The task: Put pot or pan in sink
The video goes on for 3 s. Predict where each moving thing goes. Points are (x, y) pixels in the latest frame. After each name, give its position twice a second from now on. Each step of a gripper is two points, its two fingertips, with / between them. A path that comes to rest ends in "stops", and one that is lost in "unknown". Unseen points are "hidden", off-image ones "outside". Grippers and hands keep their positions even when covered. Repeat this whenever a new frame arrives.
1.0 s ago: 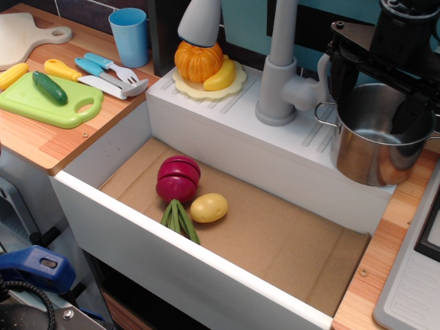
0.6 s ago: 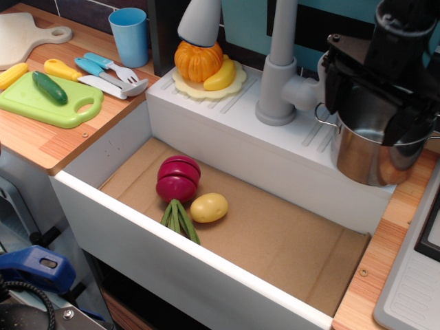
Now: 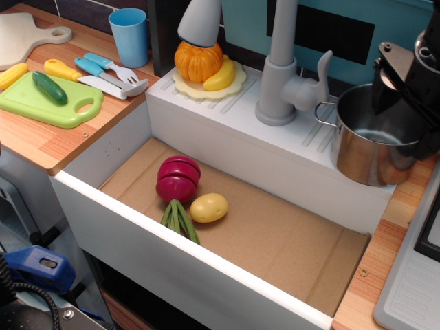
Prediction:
steel pot: (382, 135) (382, 135) (382, 135) (349, 141) (322, 144) (294, 187) (277, 214)
black robot gripper: (377, 113)/(417, 159) (374, 131)/(416, 171) (371, 146)/(402, 179) (377, 164)/(388, 179) (356, 170)/(366, 185) (328, 209)/(339, 223) (311, 236)/(320, 249)

